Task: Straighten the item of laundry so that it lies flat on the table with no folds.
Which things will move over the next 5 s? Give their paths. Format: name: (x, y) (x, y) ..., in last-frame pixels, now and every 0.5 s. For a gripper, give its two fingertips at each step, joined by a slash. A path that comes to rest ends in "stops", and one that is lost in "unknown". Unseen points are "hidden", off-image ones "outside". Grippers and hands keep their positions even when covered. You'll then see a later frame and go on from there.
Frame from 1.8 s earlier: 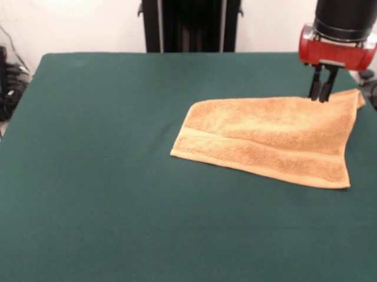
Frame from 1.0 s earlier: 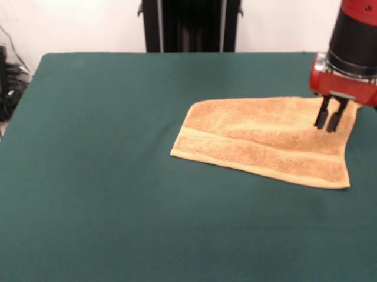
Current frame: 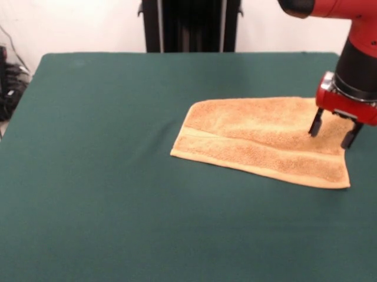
gripper: (341, 147)/(317, 137) (334, 149)/(311, 139) (340, 149)/(316, 139) (337, 120)/(313, 110) (322, 92)/(299, 80) (308, 97)/(283, 84) (316, 125)/(288, 114) (331, 148)/(302, 139) (335, 163)/(306, 155) (357, 169)/(326, 161) outside/(368, 182)

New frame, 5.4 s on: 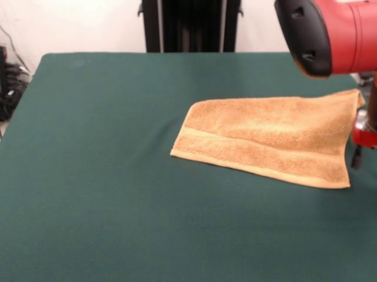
gripper: outside/(362, 171) (375, 165)/(349, 157) (370, 152)/(343, 144) (366, 148)/(339, 139) (360, 148)/(334, 139) (350, 152)/(325, 143) (332, 163)/(310, 154) (332, 163)/(310, 155) (332, 163)/(310, 155) (331, 162)/(309, 154) (334, 155)/(311, 147)

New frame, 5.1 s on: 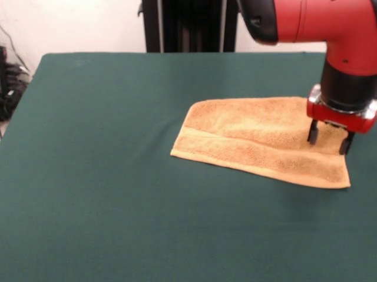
gripper: (338, 154)/(314, 145) (354, 149)/(329, 141) (361, 149)/(336, 142) (370, 135)/(345, 127) outside/(374, 107) outside outside outside/(358, 93) (351, 95)/(328, 87) (334, 112)/(313, 104) (332, 118)/(311, 110)

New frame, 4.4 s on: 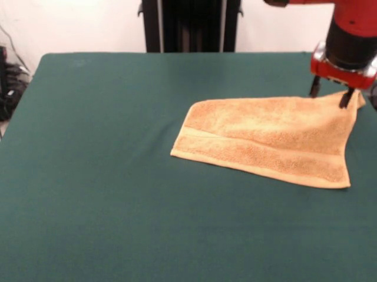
gripper: (338, 107)/(317, 98) (331, 119)/(310, 111) (332, 119)/(311, 111) (332, 131)/(310, 124) (331, 136)/(309, 129) (352, 125)/(329, 118) (356, 130)/(334, 123) (345, 134)/(324, 127) (345, 136)/(324, 129) (334, 133)/(329, 131) (330, 132)/(330, 132)

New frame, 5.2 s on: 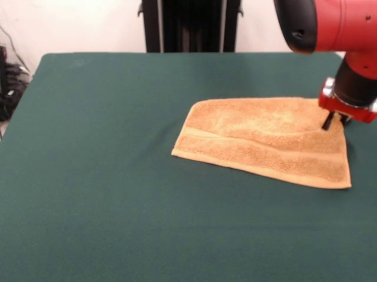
orange towel: (275, 137) (274, 137) (269, 139) (263, 141) (256, 145) (238, 152) (205, 163) (176, 164) (153, 160) (137, 158) (132, 157)
gripper: (330, 132)/(330, 132) (327, 133)/(327, 133) (321, 139)/(321, 139) (312, 146)/(312, 146) (303, 153)/(303, 153) (279, 169)/(279, 169) (221, 194)/(221, 194) (176, 199)/(176, 199) (133, 191)/(133, 191) (107, 184)/(107, 184) (104, 184)/(104, 184)

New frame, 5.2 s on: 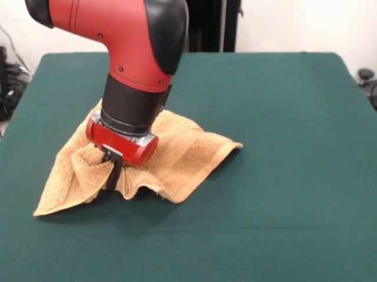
gripper: (104, 185)/(104, 185) (112, 188)/(107, 186) (126, 193)/(105, 182) (129, 193)/(108, 183) (133, 159)/(112, 149) (141, 81)/(119, 70) (141, 52)/(117, 42) (151, 60)/(126, 51) (157, 78)/(133, 70) (162, 109)/(138, 102) (171, 136)/(149, 130)

